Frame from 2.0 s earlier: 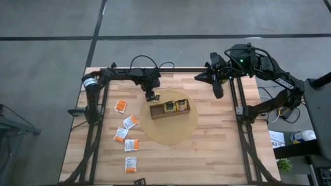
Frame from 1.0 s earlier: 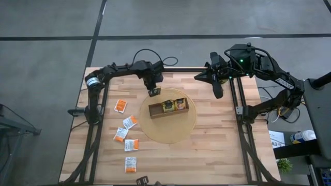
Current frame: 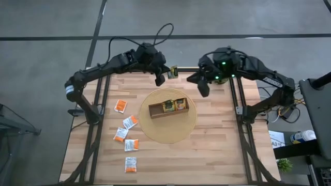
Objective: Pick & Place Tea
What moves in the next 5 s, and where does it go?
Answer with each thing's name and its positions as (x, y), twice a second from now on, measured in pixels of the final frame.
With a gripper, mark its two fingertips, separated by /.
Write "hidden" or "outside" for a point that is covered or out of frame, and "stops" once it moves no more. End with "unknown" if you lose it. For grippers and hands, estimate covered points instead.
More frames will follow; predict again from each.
green tea packet: (173, 72) (175, 78) (176, 79) (177, 80) (180, 78) (181, 78) (182, 79) (183, 84) (193, 86) (201, 80) (201, 80)
robot's left gripper: (169, 69)/(169, 69) (173, 74)/(173, 74) (174, 74)/(174, 74) (173, 76)/(173, 76) (177, 74)/(177, 74) (177, 75)/(177, 75) (176, 75)/(177, 78) (168, 77)/(171, 85) (168, 92)/(169, 99) (170, 108)/(170, 108) (170, 111)/(170, 111)
robot's right gripper: (187, 80)/(187, 79) (181, 84)/(183, 80) (177, 87)/(180, 82) (183, 85)/(186, 79) (183, 82)/(186, 76) (184, 79)/(184, 79) (184, 81)/(184, 81) (186, 85)/(186, 85) (196, 87)/(196, 87) (205, 81)/(205, 81) (204, 81)/(204, 81)

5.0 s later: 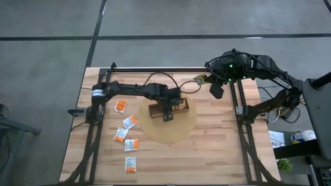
green tea packet: (201, 80) (201, 80) (201, 80) (201, 80) (201, 80) (201, 80) (200, 81) (193, 86) (187, 91) (179, 97) (170, 103)
robot's left gripper: (170, 111)/(170, 111) (170, 110)/(170, 110) (171, 111)/(171, 111) (171, 110)/(171, 110) (171, 107)/(171, 107) (171, 110)/(171, 110) (171, 108)/(171, 108) (168, 98)/(168, 98) (155, 100)/(155, 100) (151, 97)/(151, 97) (150, 96)/(150, 96)
robot's right gripper: (204, 81)/(204, 81) (204, 81)/(204, 81) (204, 81)/(204, 81) (204, 81)/(204, 81) (204, 81)/(204, 81) (204, 81)/(204, 81) (204, 81)/(204, 81) (195, 89)/(195, 89) (192, 91)/(192, 91) (185, 94)/(185, 94) (177, 100)/(177, 100)

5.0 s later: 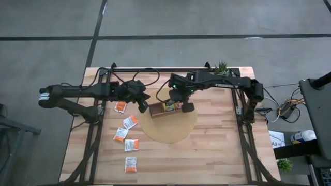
robot's left gripper: (150, 96)/(150, 96) (150, 96)/(150, 96) (150, 96)/(150, 96) (150, 96)/(150, 96) (152, 95)/(152, 95) (152, 95)/(152, 95) (152, 95)/(152, 95) (152, 95)/(152, 95) (152, 95)/(152, 95) (159, 101)/(159, 101) (166, 108)/(166, 108)
robot's right gripper: (177, 100)/(177, 100) (173, 103)/(173, 103) (173, 103)/(173, 103) (173, 105)/(173, 105) (173, 106)/(173, 106) (174, 106)/(174, 105) (174, 105)/(174, 105) (173, 107)/(172, 103) (173, 104)/(172, 99) (176, 96)/(176, 93) (190, 82)/(190, 82)

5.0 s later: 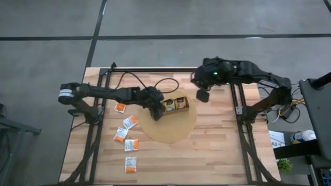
robot's left gripper: (166, 108)/(166, 108) (170, 111)/(170, 111) (168, 110)/(168, 110) (167, 110)/(167, 110) (168, 110)/(168, 110) (169, 110)/(169, 110) (169, 108)/(169, 108) (172, 110)/(172, 110) (171, 98)/(171, 98) (167, 93)/(167, 93) (163, 97)/(163, 97)
robot's right gripper: (190, 82)/(190, 82) (199, 77)/(199, 77) (198, 80)/(198, 80) (200, 78)/(200, 78) (201, 77)/(201, 77) (201, 77)/(201, 77) (201, 77)/(201, 77) (201, 77)/(201, 77) (201, 77)/(201, 77) (196, 79)/(196, 79) (187, 84)/(187, 84)

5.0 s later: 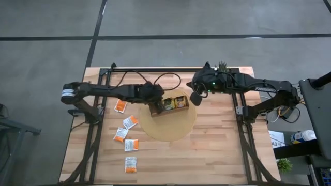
robot's left gripper: (163, 97)/(163, 97) (155, 95)/(155, 95) (152, 95)/(152, 95) (150, 95)/(150, 95) (148, 95)/(148, 95) (148, 95)/(148, 95) (148, 95)/(148, 95) (148, 95)/(148, 95) (148, 94)/(148, 94) (151, 92)/(151, 92) (160, 91)/(160, 91)
robot's right gripper: (187, 84)/(187, 84) (180, 89)/(180, 89) (169, 95)/(169, 95) (167, 100)/(167, 100) (166, 100)/(166, 100) (166, 102)/(166, 102) (167, 102)/(167, 102) (167, 101)/(167, 101) (168, 97)/(168, 97) (171, 101)/(171, 101) (173, 106)/(173, 106)

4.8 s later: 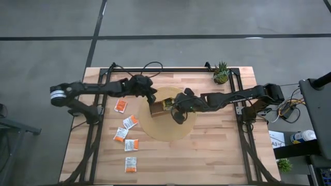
robot's left gripper: (157, 91)/(157, 91) (163, 92)/(163, 92) (164, 95)/(164, 95) (165, 97)/(165, 97) (166, 99)/(166, 99) (166, 99)/(166, 99) (166, 101)/(166, 101) (167, 99)/(167, 99) (169, 97)/(169, 97) stops

